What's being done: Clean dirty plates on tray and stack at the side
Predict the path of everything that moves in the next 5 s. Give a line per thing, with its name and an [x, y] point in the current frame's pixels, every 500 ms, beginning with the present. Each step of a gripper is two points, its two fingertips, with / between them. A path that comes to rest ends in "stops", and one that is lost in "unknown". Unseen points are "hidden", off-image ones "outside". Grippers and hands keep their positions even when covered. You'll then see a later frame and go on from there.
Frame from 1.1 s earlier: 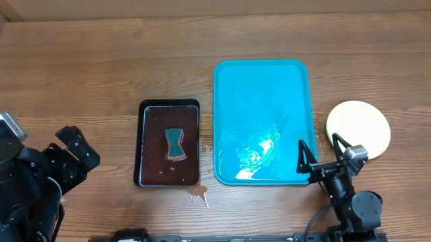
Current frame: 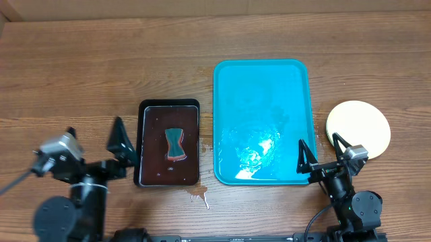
robot's left gripper: [74, 129]/[116, 118] [104, 138]/[141, 135] [118, 144]/[151, 140] stops

